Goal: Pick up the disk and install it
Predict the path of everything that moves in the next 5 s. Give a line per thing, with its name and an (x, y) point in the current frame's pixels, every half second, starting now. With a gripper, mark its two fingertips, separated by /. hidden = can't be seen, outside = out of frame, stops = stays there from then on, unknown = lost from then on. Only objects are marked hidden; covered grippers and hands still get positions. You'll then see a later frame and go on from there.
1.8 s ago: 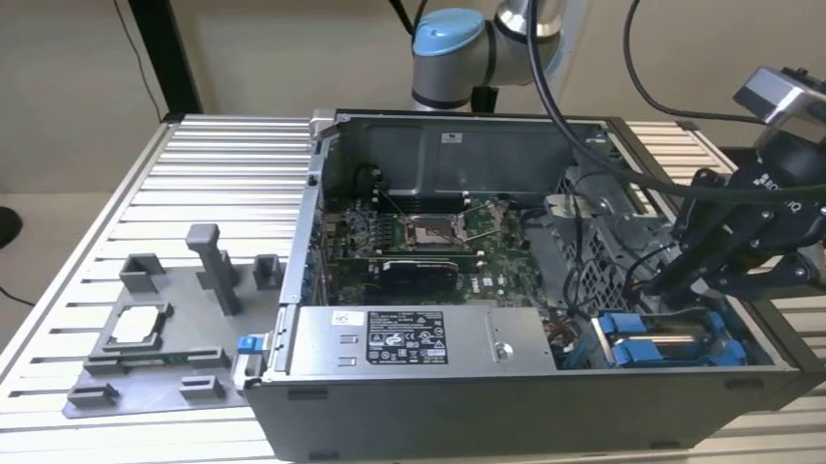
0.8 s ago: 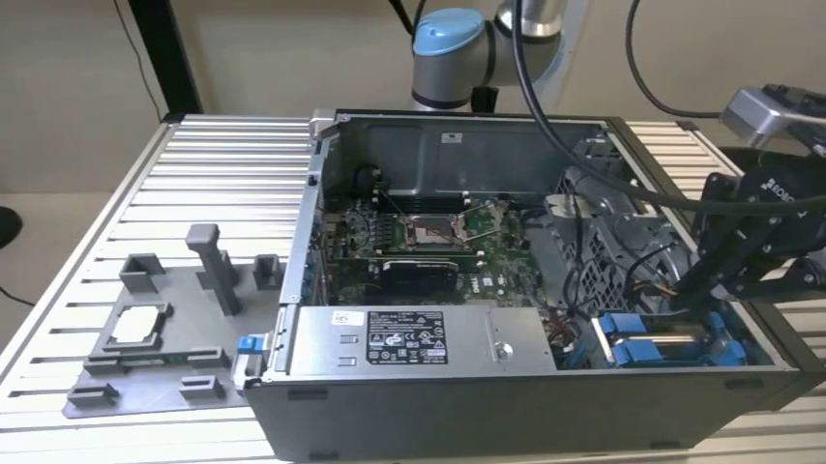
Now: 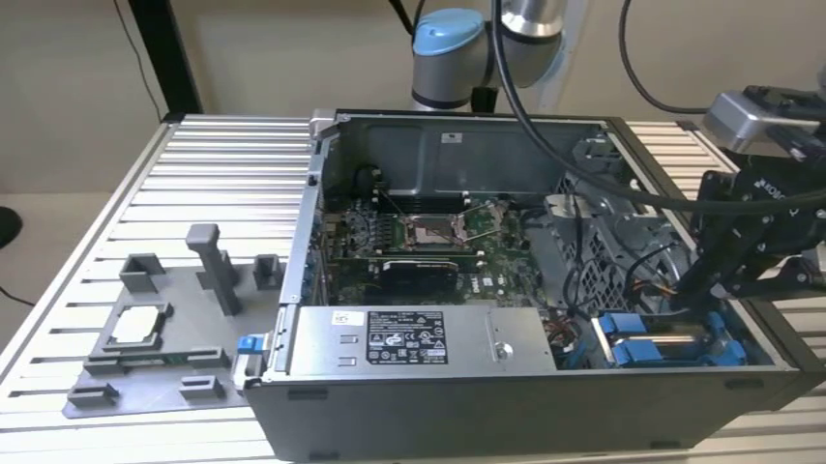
gripper: (681, 248)/(730, 322) (679, 248)/(727, 322) (677, 248)/(726, 323) (692, 292)/(692, 292) (694, 293)/(694, 293) (699, 295)/(699, 295) (692, 296)/(692, 296) (696, 295)/(696, 295) stops

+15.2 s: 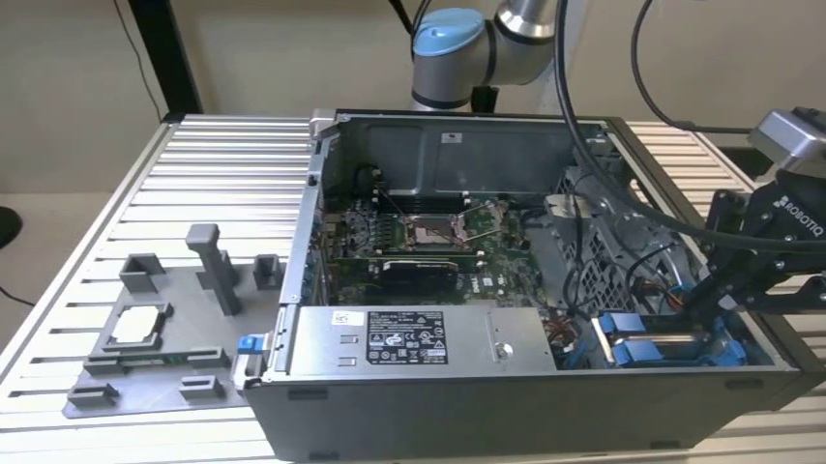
gripper: (699, 304)/(699, 304) (698, 304)/(698, 304) (696, 304)/(696, 304) (695, 304)/(695, 304) (694, 306)/(694, 306) (691, 309)/(691, 309) (690, 310)/(690, 310) (689, 311)/(689, 311) (682, 259)/(737, 332) (695, 243)/(754, 317) (699, 237)/(760, 312)

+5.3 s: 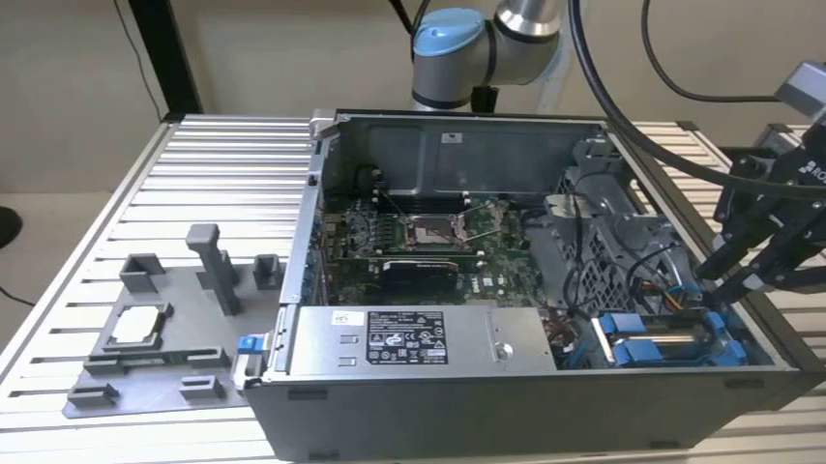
gripper: (700, 237)/(761, 312) (701, 237)/(761, 312) (702, 238)/(763, 312) (702, 238)/(763, 312) (705, 238)/(767, 312) (715, 239)/(777, 313) (705, 239)/(765, 313) (697, 236)/(754, 306) (699, 236)/(756, 307) stops

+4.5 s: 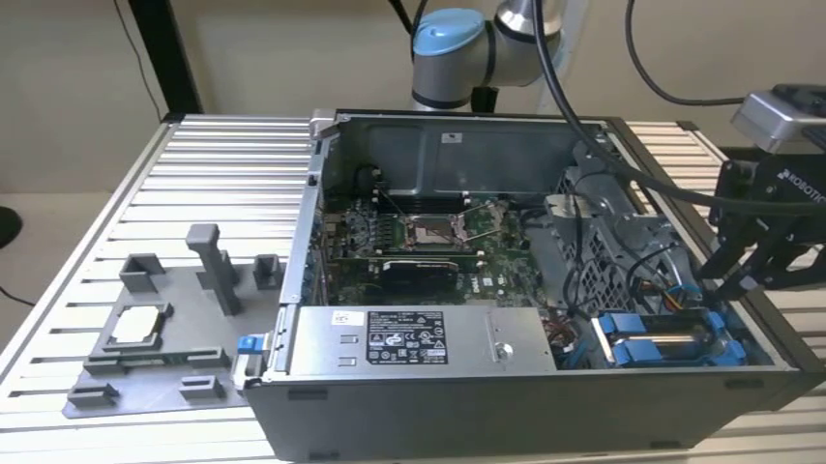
black drive cable connector: (689, 300) (689, 300) (689, 300) (689, 300) (688, 300) (684, 301) (680, 302) (675, 303) stops
gripper: (701, 238)/(759, 309) (699, 241)/(757, 313) (697, 244)/(754, 315) (697, 244)/(754, 315) (714, 286)/(714, 286) (714, 286)/(714, 286) (705, 286)/(705, 286) (690, 286)/(690, 286) (679, 287)/(679, 287) stops

